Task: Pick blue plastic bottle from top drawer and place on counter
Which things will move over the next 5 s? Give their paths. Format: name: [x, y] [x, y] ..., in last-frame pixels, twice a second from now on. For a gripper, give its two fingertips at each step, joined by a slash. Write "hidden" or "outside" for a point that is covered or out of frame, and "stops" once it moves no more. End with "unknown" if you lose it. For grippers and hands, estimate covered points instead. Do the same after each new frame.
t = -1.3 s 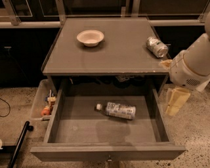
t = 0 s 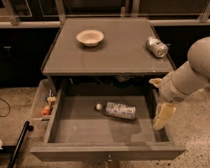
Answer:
clear plastic bottle with blue label: [117, 110] [117, 110] [117, 110] [117, 110] [117, 110] [117, 110] [117, 110] [117, 110] [117, 110] [117, 111] [121, 113]
robot gripper with tan fingers: [149, 81]/[156, 129] [146, 89]/[149, 132] [142, 92]/[145, 133] [141, 92]/[143, 132] [136, 91]/[136, 129] [131, 90]/[130, 127] [125, 91]/[124, 126] [121, 95]/[120, 126] [120, 99]/[117, 120] [119, 103]/[117, 117] [123, 105]/[122, 120]

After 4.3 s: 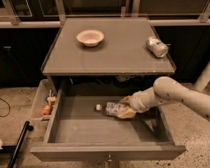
clear plastic bottle with blue label: [116, 110] [119, 112] [125, 111] [132, 106] [138, 93] [142, 82] [141, 77] [132, 56] [124, 46] [119, 43] [120, 45]
robot gripper with tan fingers: [119, 102]/[116, 116] [122, 104]/[120, 119] [127, 103]/[126, 118] [133, 97]/[134, 113] [140, 84]/[141, 101] [144, 72]/[145, 90] [144, 67]/[144, 85] [135, 46]/[135, 64] [127, 37]/[127, 54] [123, 35]/[122, 51] [123, 37]/[122, 51]

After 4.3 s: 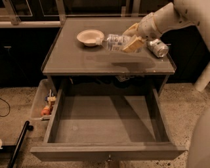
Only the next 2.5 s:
clear plastic bottle with blue label: [119, 43] [120, 44] [120, 46] [120, 47] [120, 48] [120, 49]
robot gripper with tan fingers: [123, 34]/[122, 51] [123, 36]/[122, 51] [124, 39]/[121, 51] [124, 40]/[121, 52] stops

